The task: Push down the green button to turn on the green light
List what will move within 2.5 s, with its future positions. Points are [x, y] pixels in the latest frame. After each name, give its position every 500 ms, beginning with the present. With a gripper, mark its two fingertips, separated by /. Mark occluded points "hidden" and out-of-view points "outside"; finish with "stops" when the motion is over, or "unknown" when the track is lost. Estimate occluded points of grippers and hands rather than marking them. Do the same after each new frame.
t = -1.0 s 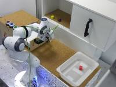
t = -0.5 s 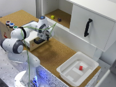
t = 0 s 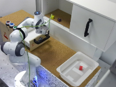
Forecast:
gripper: [47, 30]/[41, 29] [39, 27]/[32, 28] [29, 25]/[22, 28] [22, 24]/[17, 27] [20, 22]/[16, 25] [17, 23]/[17, 23]

